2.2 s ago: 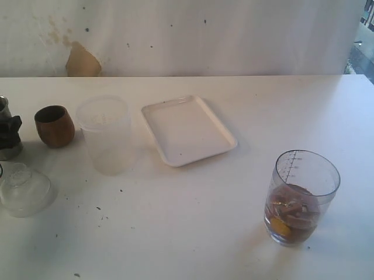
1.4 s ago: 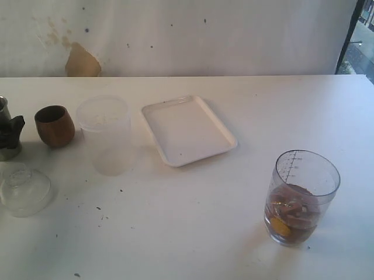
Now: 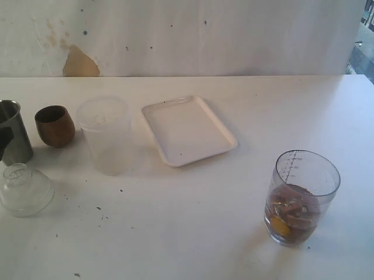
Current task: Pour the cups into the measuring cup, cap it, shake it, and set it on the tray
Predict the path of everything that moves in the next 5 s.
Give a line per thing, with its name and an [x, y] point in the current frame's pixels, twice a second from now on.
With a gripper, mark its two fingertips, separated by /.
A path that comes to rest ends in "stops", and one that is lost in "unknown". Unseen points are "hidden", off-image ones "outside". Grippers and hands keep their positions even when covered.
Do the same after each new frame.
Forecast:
clear domed shaker lid: [26, 191] [27, 192] [27, 192] [28, 192] [31, 191] [33, 190] stops
robot's left gripper: outside/[10, 133] outside/[21, 163] outside/[38, 173] [5, 175]/[28, 175] [10, 178]/[31, 176] outside/[28, 150] outside outside outside/[6, 169] outside/[21, 165] [15, 166]/[44, 171]

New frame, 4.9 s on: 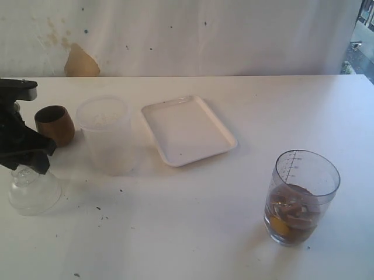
clear domed shaker lid: [34, 190] [34, 191] [33, 195] [63, 121] [145, 122] [239, 147] [299, 164] [307, 168] [311, 168] stops
robot's left gripper: [19, 164]/[47, 169] [12, 169]/[44, 174] [19, 173]/[42, 175] [21, 103]/[46, 109] [191, 78]/[218, 90] [278, 126]/[309, 145] [288, 136]/[318, 155] [298, 142]/[327, 162] [299, 136]/[336, 164] [305, 113]/[347, 145] [287, 106]/[288, 108]

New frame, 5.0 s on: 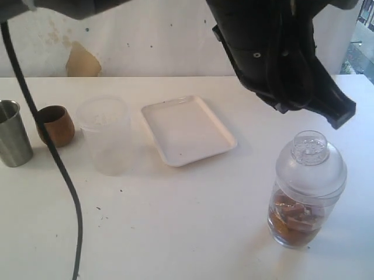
robot's left gripper: [287, 106]/[288, 108] [254, 66]/[254, 66] [96, 156]/[96, 156] [96, 196]/[96, 196] [63, 128]/[63, 128] outside outside outside stops

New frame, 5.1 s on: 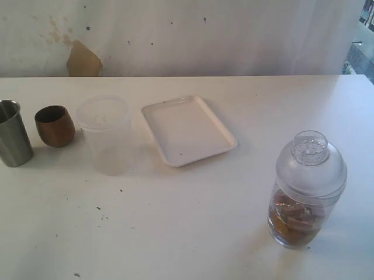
robot's right gripper: outside outside outside [371, 82]/outside [309, 124]/[338, 109] [315, 119]/[344, 102] [288, 128]/[317, 115] [303, 124]/[335, 110] [319, 142]/[349, 127] [327, 136]/[359, 120] [334, 150]/[364, 133]

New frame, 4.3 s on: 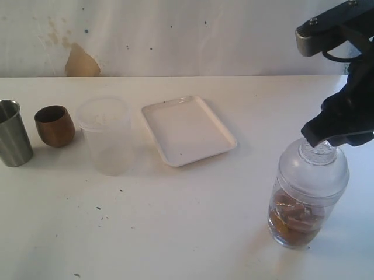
clear domed shaker lid: [314, 166] [315, 167] [315, 167] [314, 168] [313, 170] [311, 168] [310, 165] [312, 166] [312, 166] [305, 163] [297, 160]
clear measuring cup with drink: [304, 201] [304, 201] [304, 201] [304, 201] [304, 201] [303, 200] [302, 198] [302, 199] [302, 199] [296, 196] [289, 192]
robot's right gripper: [327, 137]/[358, 120] [334, 150]/[364, 132] [322, 143]/[352, 127] [330, 124]/[344, 116] [314, 131]/[314, 131] [315, 145]/[315, 145] [299, 111]/[322, 98] [277, 98]/[345, 68] [284, 164]/[348, 139] [269, 207]/[325, 173] [274, 205]/[331, 179]

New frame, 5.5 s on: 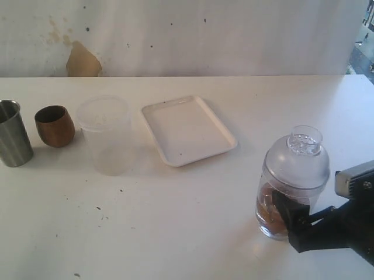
clear domed shaker lid: [297, 160] [297, 156] [293, 152] [298, 148] [293, 114] [274, 83] [252, 68] [229, 54] [184, 39] [164, 38] [162, 49]
clear measuring cup with drink: [289, 192] [289, 188] [286, 183] [289, 180] [281, 152] [264, 127] [246, 116] [227, 104] [198, 85] [190, 74] [197, 72]
robot's right gripper: [275, 196]/[332, 176] [259, 190]/[312, 169] [250, 186]/[301, 168] [257, 182]/[301, 170] [232, 151]/[274, 135] [228, 123]/[272, 110] [217, 116]/[262, 104] [191, 108]/[235, 92] [166, 89]/[203, 64] [177, 82]/[205, 51] [180, 87]/[200, 50]

